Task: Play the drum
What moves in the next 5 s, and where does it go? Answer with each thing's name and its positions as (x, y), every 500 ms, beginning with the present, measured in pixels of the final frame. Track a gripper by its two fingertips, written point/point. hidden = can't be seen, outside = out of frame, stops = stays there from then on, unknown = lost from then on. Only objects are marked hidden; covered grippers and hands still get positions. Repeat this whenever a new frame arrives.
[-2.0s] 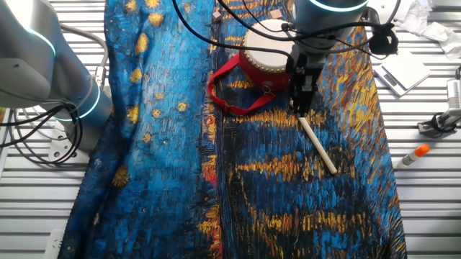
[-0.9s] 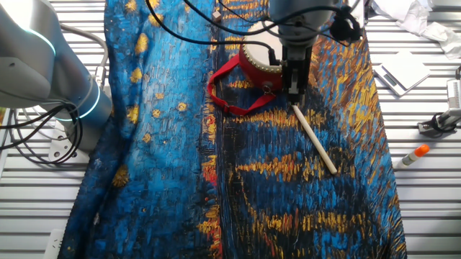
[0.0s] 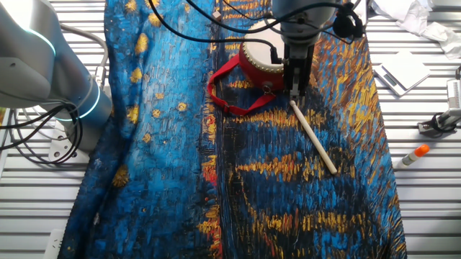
gripper: (294, 97)/(294, 97) (294, 97)/(294, 97) (294, 97)/(294, 97) (294, 97)/(294, 97) (294, 97)/(294, 97) (294, 98)/(294, 98) (297, 104)/(297, 104) (318, 116)/(318, 116) (329, 129)/(329, 129) (328, 138)/(328, 138) (327, 138)/(327, 138)

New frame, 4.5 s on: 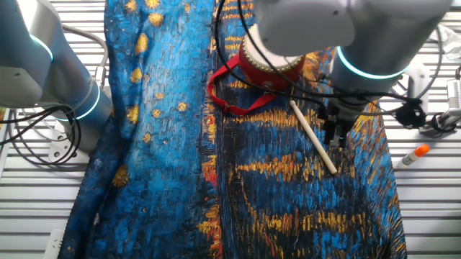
gripper: (329, 137)/(329, 137) (327, 138)/(327, 138) (324, 139)/(324, 139) (327, 140)/(327, 140) (328, 140)/(328, 140) (328, 140)/(328, 140) (327, 139)/(327, 139) (330, 148)/(330, 148) (334, 157)/(334, 157) stops

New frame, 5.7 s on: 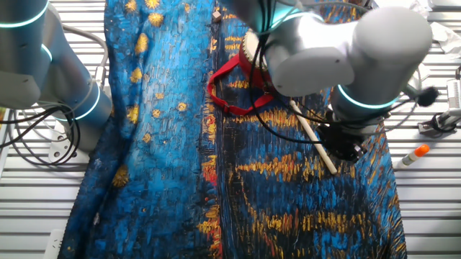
gripper: (331, 158)/(331, 158) (331, 157)/(331, 157) (332, 158)/(332, 158) (333, 157)/(333, 157) (335, 156)/(335, 156) (335, 156)/(335, 156) (335, 157)/(335, 157) (335, 157)/(335, 157) (335, 157)/(335, 160) (337, 152)/(334, 171) (333, 158)/(331, 172)

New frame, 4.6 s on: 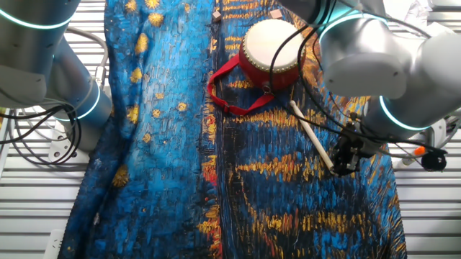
wooden drumstick: (314, 138) (314, 138) (313, 138) (312, 139) (309, 140) (296, 153) (291, 156) (286, 151) (287, 139) (300, 122) (316, 103)
gripper: (336, 152)/(334, 172) (333, 158)/(331, 172) (332, 159)/(331, 173) (330, 162)/(328, 175) (331, 164)/(329, 178) (330, 168)/(329, 176) (330, 169)/(329, 173) (323, 165)/(323, 169) (321, 153)/(321, 157) (335, 136)/(334, 141) (353, 116)/(353, 121)

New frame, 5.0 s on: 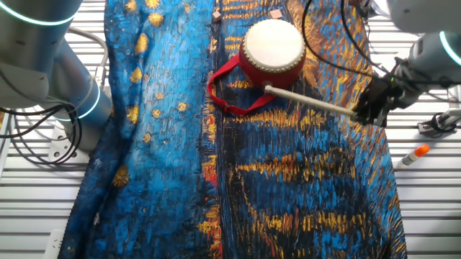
wooden drumstick: (316, 103) (319, 85) (317, 72) (315, 65) (315, 65) (312, 73) (312, 81) (310, 81) (315, 72) (316, 64) (316, 61)
gripper: (353, 116)/(353, 121) (356, 99)/(355, 103) (352, 85)/(351, 89) (349, 79)/(349, 83) (349, 79)/(349, 82) (351, 83)/(351, 86) (353, 85)/(353, 88) (352, 85)/(352, 89) (351, 86)/(351, 90) (350, 80)/(349, 84) (349, 78)/(349, 82)

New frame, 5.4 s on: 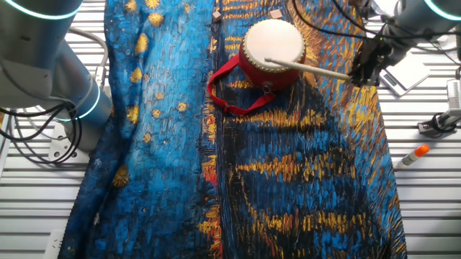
wooden drumstick: (313, 70) (314, 68) (315, 67) (316, 66) (316, 66) (316, 68) (320, 65) (332, 52) (337, 44) stops
gripper: (348, 82)/(348, 86) (350, 81)/(350, 85) (350, 81)/(349, 84) (351, 81)/(350, 85) (350, 81)/(350, 85) (349, 82)/(349, 85) (354, 77)/(354, 81) (367, 59)/(368, 63) stops

